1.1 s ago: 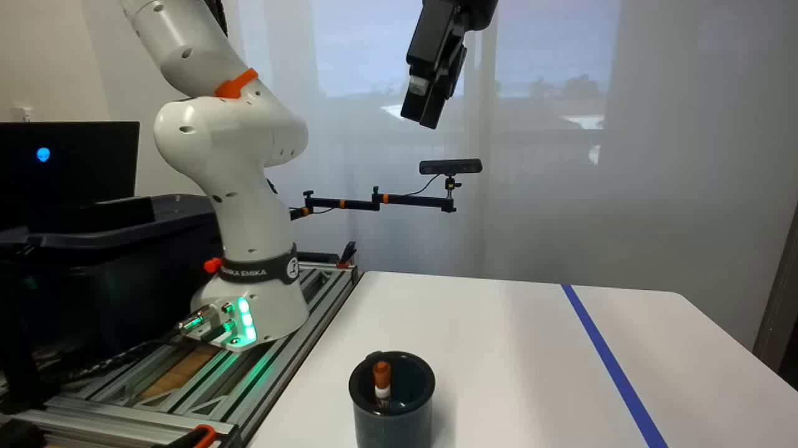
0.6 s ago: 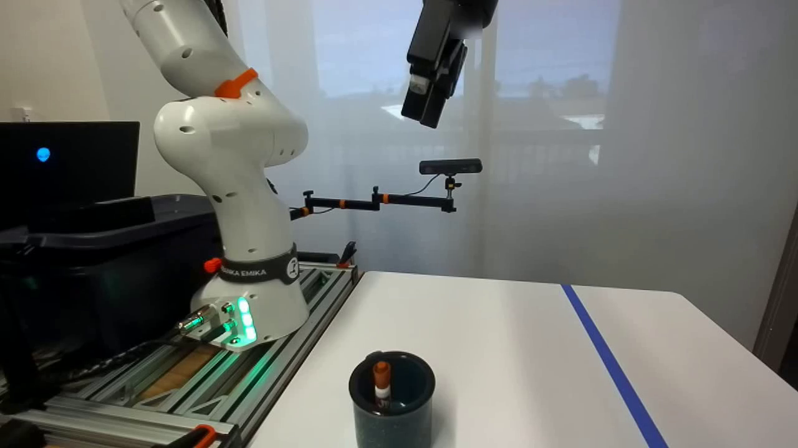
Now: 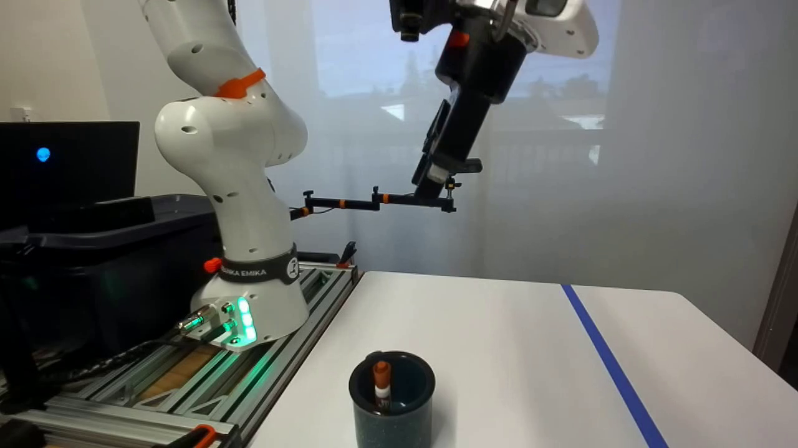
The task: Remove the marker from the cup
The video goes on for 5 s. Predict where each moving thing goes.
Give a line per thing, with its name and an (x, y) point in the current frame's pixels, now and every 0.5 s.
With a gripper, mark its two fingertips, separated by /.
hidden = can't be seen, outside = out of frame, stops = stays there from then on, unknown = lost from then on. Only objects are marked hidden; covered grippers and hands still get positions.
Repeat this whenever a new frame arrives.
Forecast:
gripper: (422, 204)/(417, 189) (422, 266)/(418, 240) (403, 303)/(402, 267) (392, 354)/(393, 309) (373, 378)/(378, 328) (361, 405)/(366, 348) (359, 409)/(365, 353) (360, 407)/(365, 374) (379, 416)/(381, 375) (390, 397)/(391, 363) (386, 392)/(390, 354)

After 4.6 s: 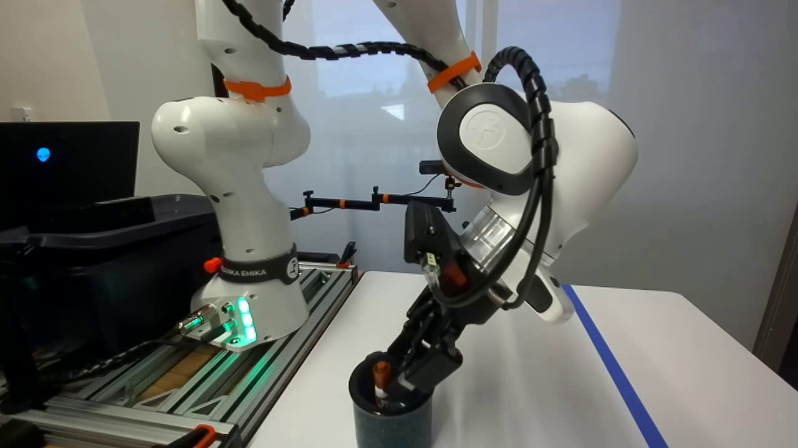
brown Expo marker: (384, 399) (384, 399) (382, 397) (380, 395) (386, 391) (447, 371) (508, 351) hidden hidden hidden hidden
gripper: (390, 394)/(392, 359) (385, 392)/(389, 353) (377, 384)/(380, 360) (369, 389)/(372, 367) (366, 381)/(368, 369) (414, 289)/(413, 281) (480, 285)/(474, 281) (513, 397)/(511, 388) outside outside outside/(451, 416)

